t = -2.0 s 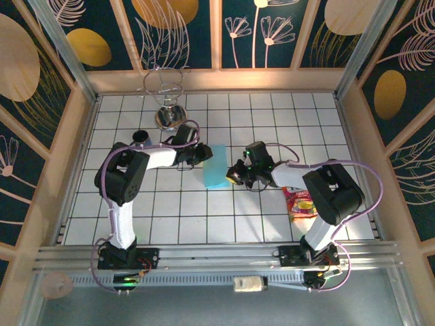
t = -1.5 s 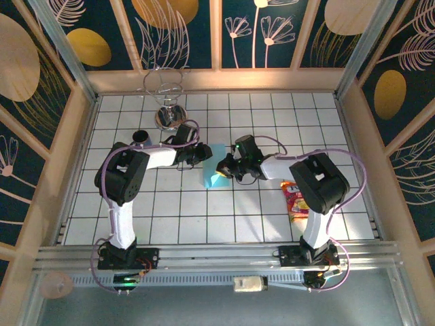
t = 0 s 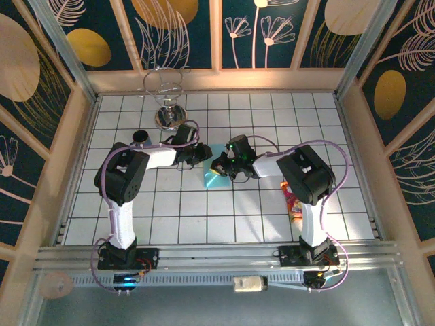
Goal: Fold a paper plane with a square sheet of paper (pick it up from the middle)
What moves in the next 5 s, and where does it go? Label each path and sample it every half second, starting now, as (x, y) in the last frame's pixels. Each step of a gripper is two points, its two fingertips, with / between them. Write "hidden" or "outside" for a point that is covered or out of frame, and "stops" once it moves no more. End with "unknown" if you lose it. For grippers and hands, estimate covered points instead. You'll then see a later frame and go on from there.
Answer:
robot's left gripper: (206, 157)/(210, 155) (206, 157)/(210, 155) (206, 157)/(210, 155) (206, 157)/(210, 155) (199, 142)/(205, 139) (191, 150)/(196, 147) (198, 162)/(198, 161) (206, 163)/(206, 163) stops

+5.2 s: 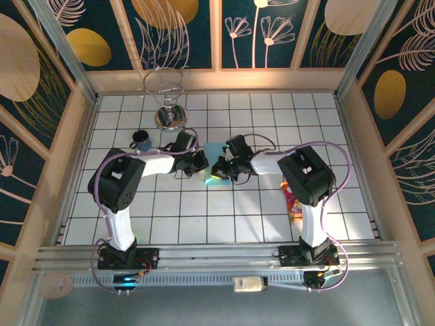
robot's left gripper: (206, 166)/(206, 166) (206, 166)/(206, 166) (205, 166)/(205, 166) (205, 166)/(205, 166) (205, 165)/(205, 165) (205, 165)/(205, 165) (205, 165)/(205, 165) (208, 163)/(209, 162) (213, 175)/(214, 174) (213, 175)/(213, 175) (211, 178)/(211, 178)
robot's right gripper: (211, 175)/(211, 175) (213, 169)/(213, 169) (216, 170)/(216, 170) (215, 163)/(215, 163) (231, 164)/(231, 164) (213, 159)/(213, 159) (216, 166)/(216, 166) stops

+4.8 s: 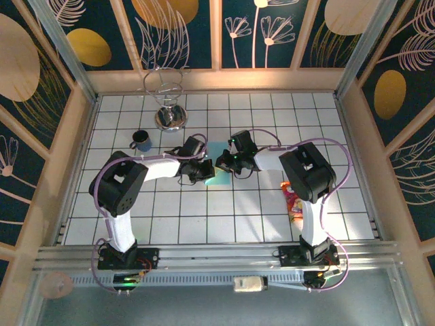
robot's left gripper: (212, 176)/(212, 176) (206, 183)/(206, 183) (207, 177)/(207, 177) (208, 181)/(208, 181) (208, 181)/(208, 181) (208, 180)/(208, 180) (210, 177)/(212, 176) (213, 161)/(217, 160) (208, 164)/(212, 162) stops
robot's right gripper: (217, 167)/(217, 167) (217, 167)/(217, 167) (217, 167)/(217, 167) (216, 166)/(216, 166) (211, 169)/(211, 169) (222, 165)/(222, 165) (235, 155)/(236, 155) (225, 162)/(230, 167) (223, 163)/(228, 168) (221, 162)/(226, 166) (220, 161)/(223, 164)

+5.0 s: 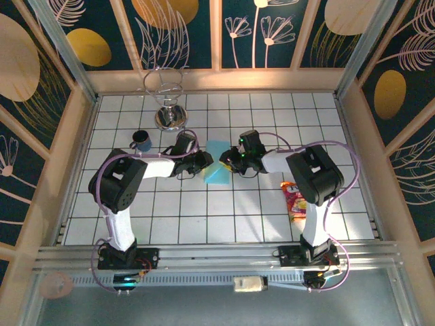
light blue paper sheet: (217, 162) (214, 163) (211, 149) (208, 135) (207, 129) (207, 131) (197, 128) (165, 122) (194, 149) (198, 151) (198, 151)
robot's left gripper: (207, 164)/(211, 162) (204, 164)/(210, 159) (191, 150)/(201, 140) (198, 143)/(204, 135) (202, 138)/(204, 134) (203, 136)/(204, 135) (195, 136)/(196, 135) (172, 138)/(172, 138) (192, 153)/(194, 153) (201, 156)/(215, 156) (169, 162)/(187, 154)
robot's right gripper: (220, 161)/(223, 164) (218, 161)/(218, 161) (217, 141)/(217, 142) (213, 129)/(213, 129) (213, 126)/(213, 126) (214, 127)/(216, 129) (242, 122)/(248, 128) (254, 121)/(261, 128) (264, 126)/(272, 133) (256, 134)/(264, 140) (203, 150)/(207, 152)

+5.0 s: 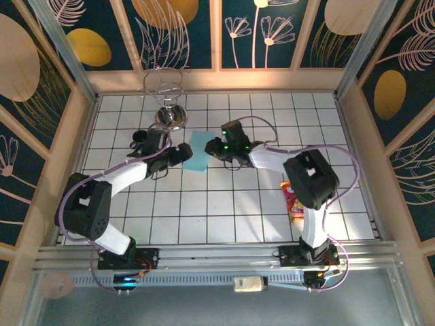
light blue paper sheet: (198, 151) (198, 151) (206, 156) (213, 160) stops
robot's left gripper: (172, 160)/(189, 152) (168, 163)/(184, 153) (176, 161)/(191, 152) (188, 172)/(197, 164) (199, 178)/(204, 174) (201, 177)/(206, 173) (207, 169)/(210, 166) (206, 169)/(209, 167) (205, 166)/(205, 166) stops
robot's right gripper: (207, 149)/(210, 151) (196, 158)/(199, 159) (211, 168)/(214, 168) (220, 158)/(223, 160) (221, 164)/(224, 166) (221, 164)/(224, 166) (221, 164)/(224, 166) (221, 164)/(224, 166) (220, 157)/(227, 159) (205, 172)/(214, 166) (210, 176)/(218, 168)

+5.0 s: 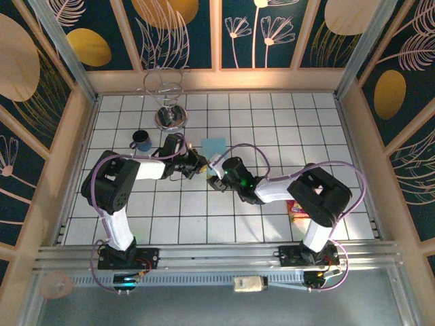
light blue paper sheet: (215, 159) (215, 159) (212, 161) (205, 163) (203, 167) stops
robot's left gripper: (208, 165)/(208, 165) (207, 164)/(207, 164) (202, 163)/(204, 159) (192, 154)/(196, 149) (202, 155)/(205, 153) (202, 157)/(203, 156) (202, 157)/(203, 157) (202, 157)/(203, 156) (200, 152)/(205, 150) (195, 167)/(198, 164) (202, 174)/(203, 173)
robot's right gripper: (210, 176)/(218, 168) (210, 173)/(217, 166) (210, 175)/(210, 174) (205, 180)/(205, 180) (203, 183)/(203, 183) (207, 177)/(207, 177) stops

